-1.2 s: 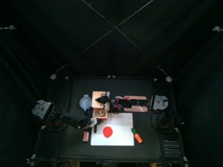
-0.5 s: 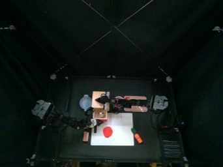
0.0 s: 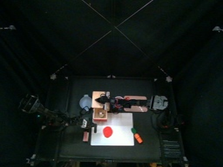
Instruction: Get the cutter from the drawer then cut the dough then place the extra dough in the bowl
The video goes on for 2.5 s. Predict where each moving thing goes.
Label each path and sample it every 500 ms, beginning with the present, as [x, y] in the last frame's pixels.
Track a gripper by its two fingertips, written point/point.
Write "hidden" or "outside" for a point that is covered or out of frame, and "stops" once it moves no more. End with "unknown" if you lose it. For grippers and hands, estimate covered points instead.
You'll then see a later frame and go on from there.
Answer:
left gripper: [97, 124]/[96, 127] [94, 118]/[93, 122] [92, 112]/[90, 117] [91, 110]/[90, 115] [90, 112]/[89, 117] [89, 113]/[88, 118]
right gripper: [95, 99]/[95, 100] [97, 103]/[97, 104] [98, 106]/[98, 108] [98, 110]/[98, 115] [98, 111]/[98, 117] [100, 111]/[100, 117]

